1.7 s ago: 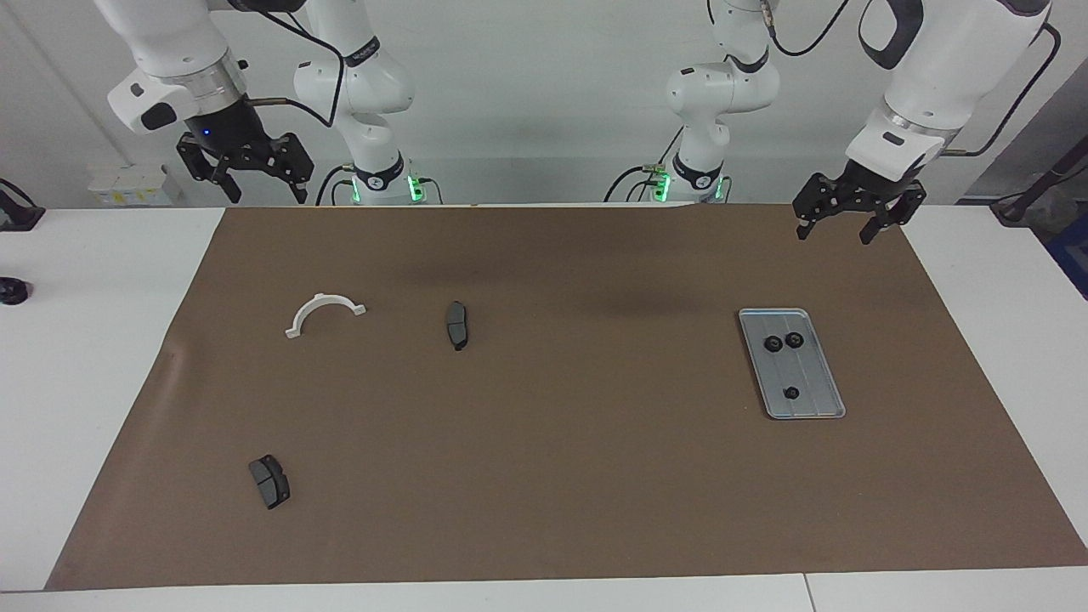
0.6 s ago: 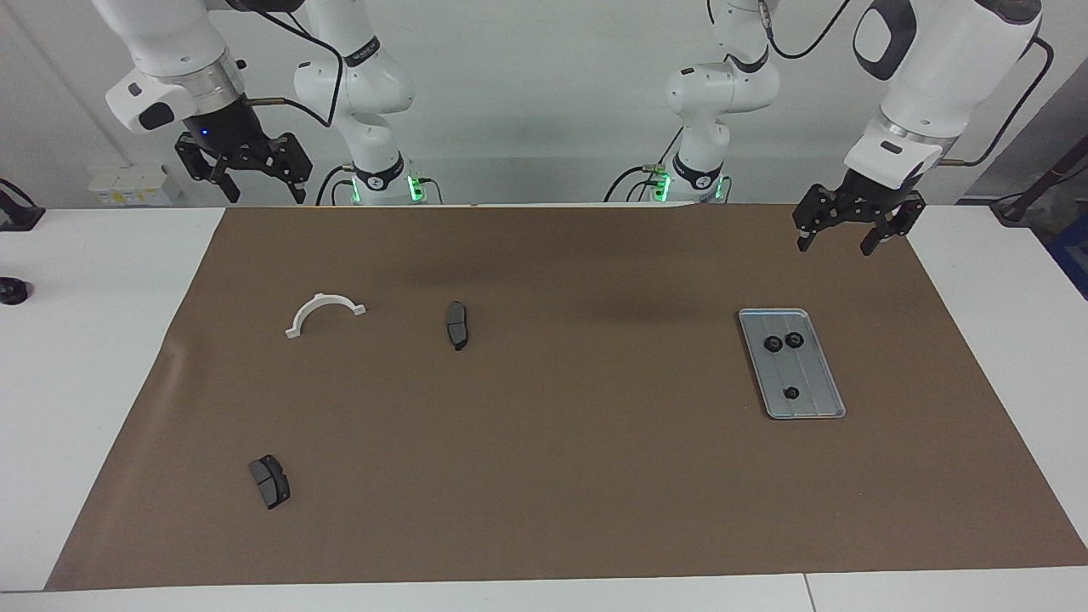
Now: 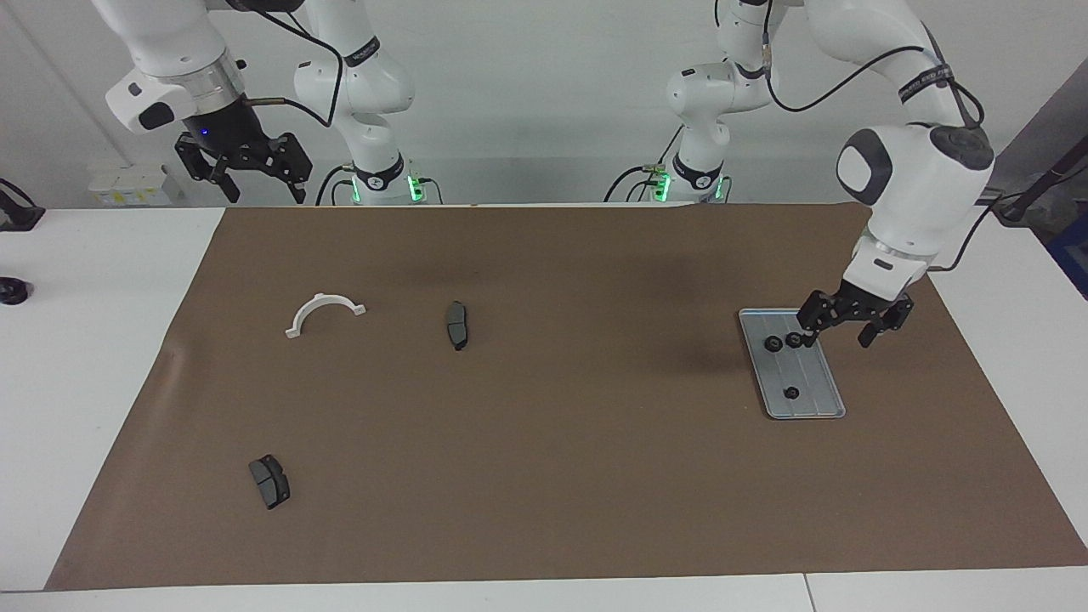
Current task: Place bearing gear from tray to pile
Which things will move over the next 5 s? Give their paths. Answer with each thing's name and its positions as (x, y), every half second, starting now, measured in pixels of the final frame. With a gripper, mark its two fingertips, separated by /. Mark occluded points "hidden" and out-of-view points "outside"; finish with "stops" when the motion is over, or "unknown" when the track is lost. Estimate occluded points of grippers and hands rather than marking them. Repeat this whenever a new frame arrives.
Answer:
small black bearing gear: (791, 393) (791, 393) (791, 393) (791, 393) (790, 391) (745, 382) (606, 376) (556, 377) stops
robot's left gripper: (811, 344)/(863, 344) (792, 397)/(839, 396) (786, 404)/(808, 404) (787, 402)/(802, 401) (791, 402)/(802, 401) (749, 384)/(761, 384) (586, 381)/(598, 380) (548, 384)/(559, 383) (550, 382)/(586, 379) (679, 369)/(719, 351) (769, 374)/(797, 347)
robot's right gripper: (237, 198)/(299, 199) (240, 196)/(301, 197) (237, 191)/(299, 192) (228, 190)/(290, 192) (236, 188)/(298, 190) (239, 189)/(300, 191) (246, 211)/(305, 214) (272, 248)/(329, 252) (320, 294)/(376, 297) (404, 351)/(460, 357) (500, 371)/(553, 374)

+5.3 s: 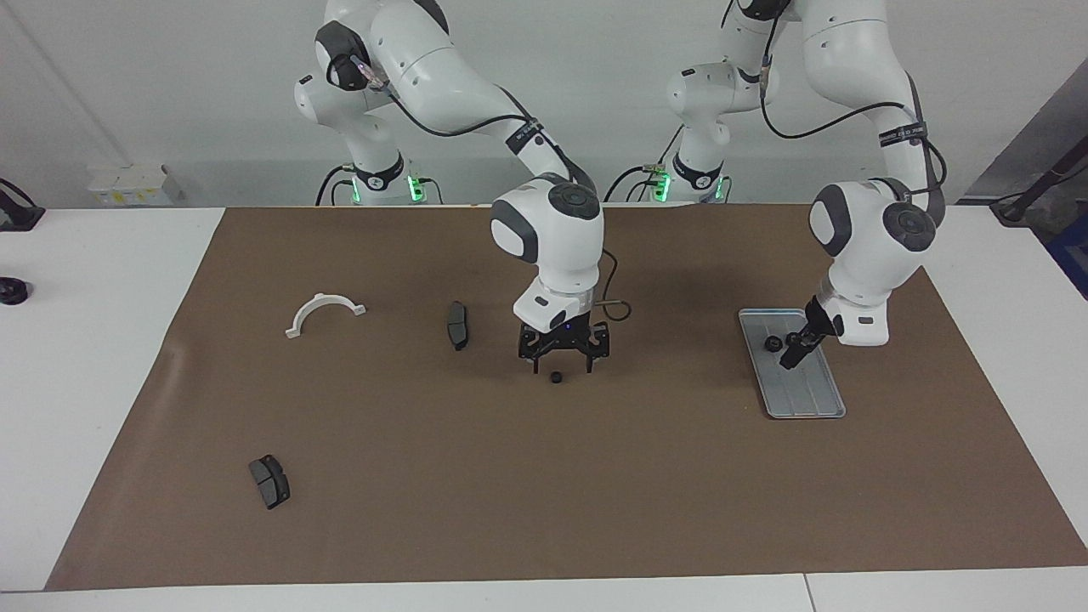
small black bearing gear: (556, 377) (556, 377) (556, 377) (556, 377) (556, 377) (556, 377) (555, 377) (553, 377) (456, 406) (352, 437) (302, 430)
black bearing gear: (772, 343) (772, 343) (772, 343) (773, 345) (774, 349) (776, 352) (776, 354) (774, 355) (678, 362) (577, 369) (536, 379)
robot's left gripper: (787, 367)/(811, 339) (767, 356)/(783, 335) (765, 355)/(778, 336) (769, 353)/(776, 342) (775, 355)/(784, 345) (778, 359)/(791, 351) (777, 360)/(791, 352) (775, 360)/(788, 353) (705, 365)/(722, 361) (566, 370)/(584, 370) (526, 382)/(543, 383)
robot's right gripper: (537, 371)/(586, 370) (534, 373)/(571, 373) (535, 375)/(565, 376) (536, 374)/(564, 374) (540, 377)/(566, 376) (544, 377)/(562, 377) (548, 378)/(559, 377) (547, 379)/(558, 378) (457, 412)/(470, 412) (343, 434)/(356, 435) (295, 428)/(307, 431)

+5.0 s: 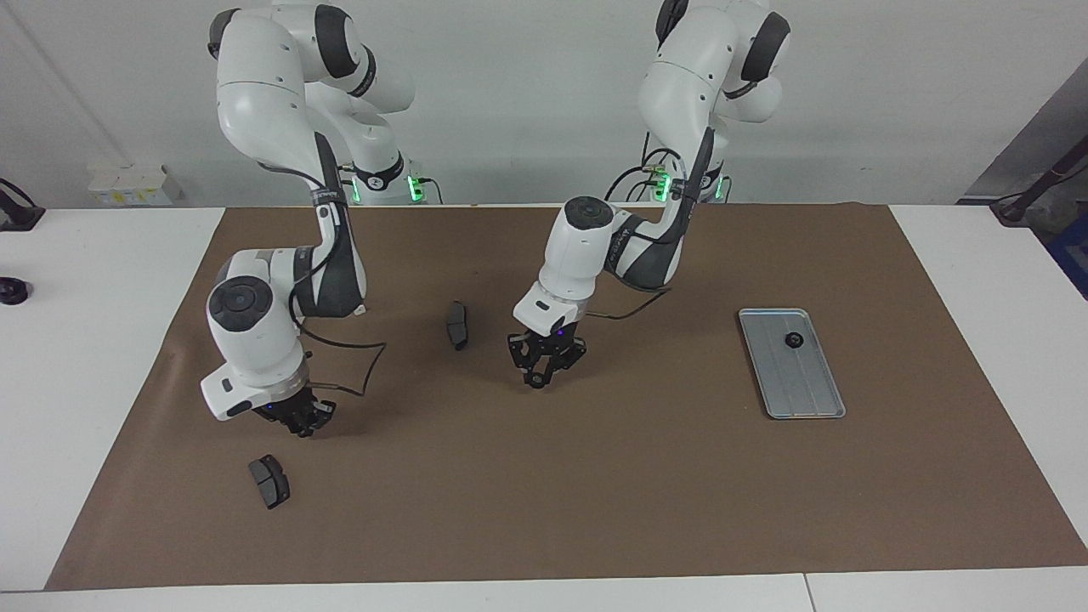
black bearing gear: (536, 379) (539, 383) (539, 386) (539, 386) (539, 386) (539, 386) (539, 386) (536, 388) (439, 411) (354, 440) (336, 473)
black bearing gear: (794, 340) (794, 340) (794, 340) (794, 340) (794, 340) (794, 340) (794, 340) (794, 340) (794, 340) (760, 344) (680, 354)
robot's left gripper: (526, 382)/(543, 383) (528, 384)/(546, 385) (523, 380)/(567, 378) (670, 357)/(711, 338) (773, 362)/(807, 338) (803, 351)/(832, 329) (792, 348)/(807, 336) (791, 347)/(805, 336) (791, 347)/(800, 339) (792, 352)/(803, 344) (699, 361)/(714, 356)
robot's right gripper: (296, 429)/(309, 431) (281, 425)/(296, 428) (285, 422)/(326, 429) (406, 429)/(447, 435) (509, 401)/(550, 401) (527, 392)/(563, 392) (529, 392)/(555, 392) (533, 391)/(550, 391) (424, 418)/(443, 419) (324, 442)/(345, 442) (312, 483)/(332, 484)

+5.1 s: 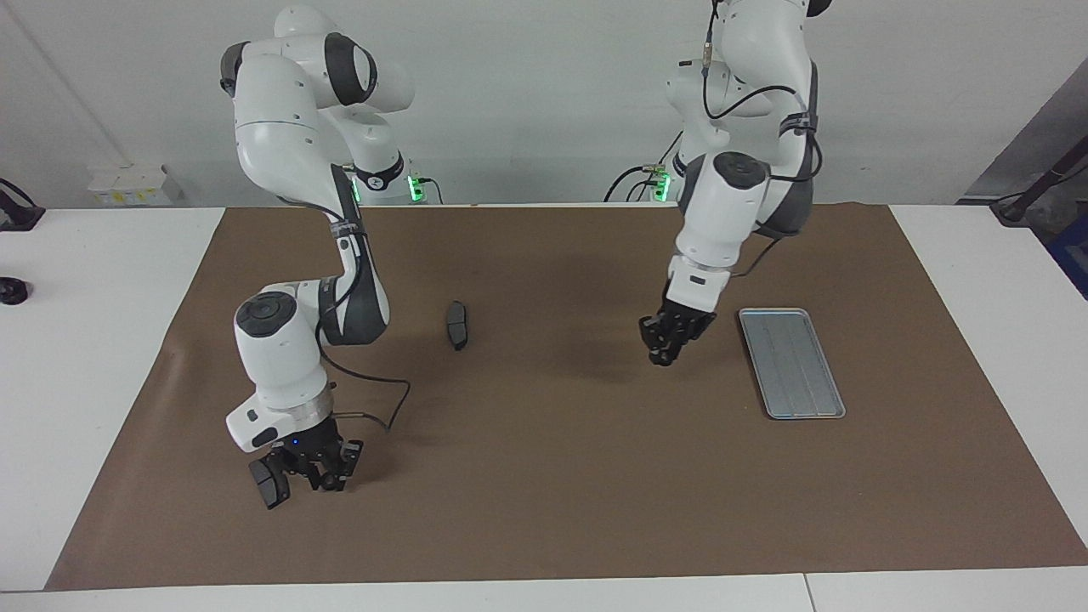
black bearing gear: (660, 357) (542, 374) (537, 379) (539, 381) hidden (539, 381) (539, 381) (541, 382) (514, 391) (425, 404) (344, 406)
robot's left gripper: (656, 362)/(671, 358) (534, 380)/(549, 378) (529, 384)/(544, 382) (533, 383)/(572, 375) (653, 372)/(697, 361) (757, 365)/(808, 366) (794, 319)/(850, 323) (802, 257)/(859, 262) (799, 230)/(856, 236) (808, 222)/(867, 227) (808, 216)/(867, 221)
robot's right gripper: (317, 485)/(339, 486) (335, 482)/(375, 482) (394, 462)/(431, 465) (419, 453)/(455, 458) (496, 421)/(533, 421) (532, 385)/(566, 383) (527, 377)/(554, 376) (532, 378)/(548, 377) (509, 386)/(525, 387) (410, 400)/(428, 401) (333, 397)/(350, 400)

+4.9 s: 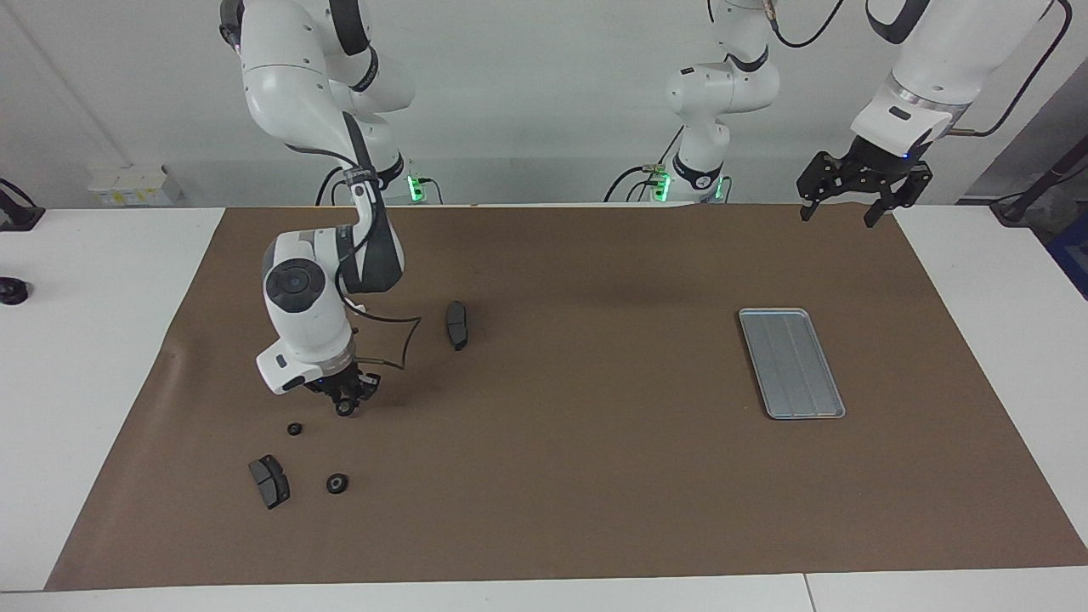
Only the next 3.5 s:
robot's right gripper: (339, 399)/(356, 402) (330, 386)/(355, 392) (310, 350)/(353, 361) (288, 280)/(336, 291) (283, 248)/(341, 258) (297, 244)/(353, 250) (273, 246)/(333, 248) (272, 237)/(331, 239)

